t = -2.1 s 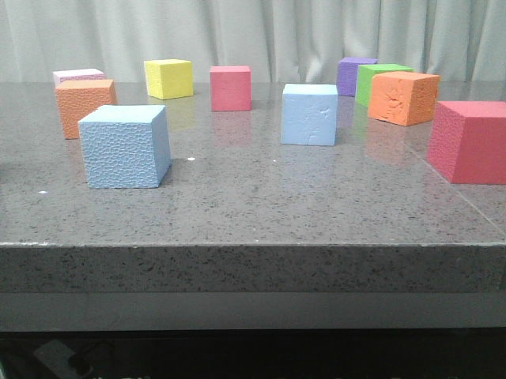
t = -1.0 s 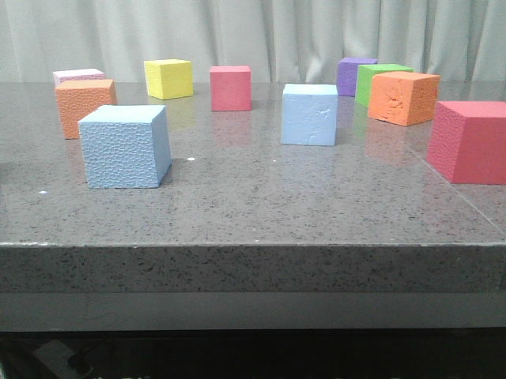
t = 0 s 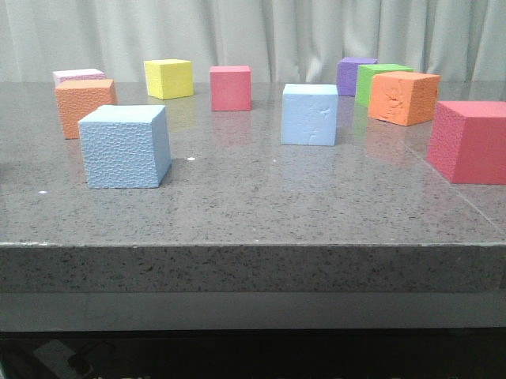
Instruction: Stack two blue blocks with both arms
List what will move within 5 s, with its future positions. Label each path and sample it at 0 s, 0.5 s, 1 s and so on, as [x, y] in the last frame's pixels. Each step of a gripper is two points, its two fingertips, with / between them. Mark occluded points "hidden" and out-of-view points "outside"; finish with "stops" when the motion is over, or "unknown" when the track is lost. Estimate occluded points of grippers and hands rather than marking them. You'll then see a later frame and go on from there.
smooth light blue block: [310, 114] [310, 114] [310, 114] [310, 114] [310, 114] [310, 114] [310, 114] [310, 114] [310, 114] [310, 113] [306, 102]
right gripper: outside outside outside outside outside outside outside outside [272, 61]/[347, 69] [272, 97]/[343, 102] [279, 87]/[334, 91]

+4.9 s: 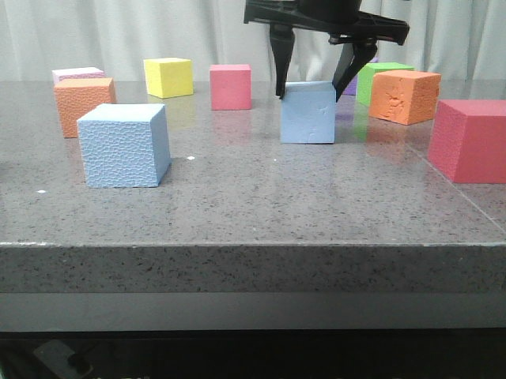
smooth light blue block: [308, 112] [300, 64] [299, 60] [298, 56] [297, 54] [289, 40] [277, 19] [262, 0] [248, 42] [242, 94] [238, 136]
right gripper: [281, 98]/[335, 100] [274, 46]/[328, 53] [273, 42]/[327, 49] [272, 38]/[326, 46] [271, 36]/[325, 44] outside outside outside outside outside [208, 105]/[268, 100]

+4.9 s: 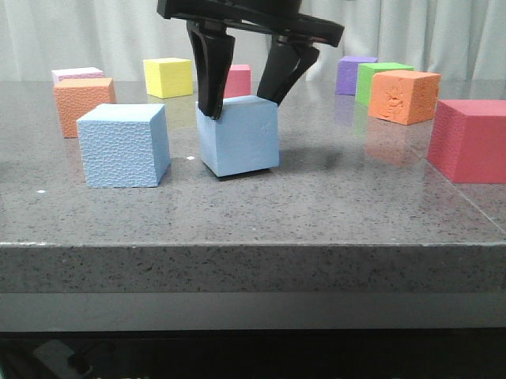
left gripper: outside outside outside outside outside outside outside outside outside [52, 43]/[144, 24] [70, 107]/[162, 98]
right gripper: [211, 117]/[267, 109] [198, 58]/[272, 63] [191, 24]/[275, 36] outside outside outside outside outside outside outside outside

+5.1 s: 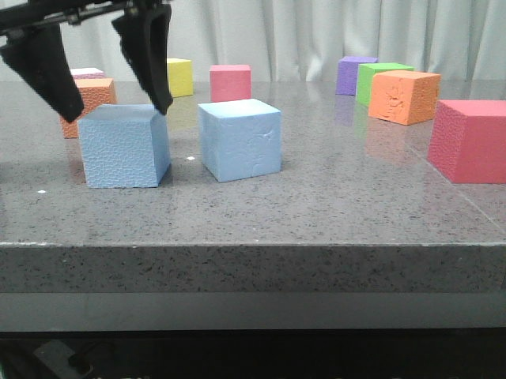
textured light blue block: [124, 146] [124, 145] [126, 101] [183, 58] [229, 34] [232, 68] [234, 74] [239, 77] stops
left gripper: [74, 118]/[165, 111] [84, 129]/[168, 127] [89, 75]/[158, 83] outside outside [196, 46]/[267, 41] [195, 52]/[273, 42] [195, 47]/[282, 28] outside outside outside

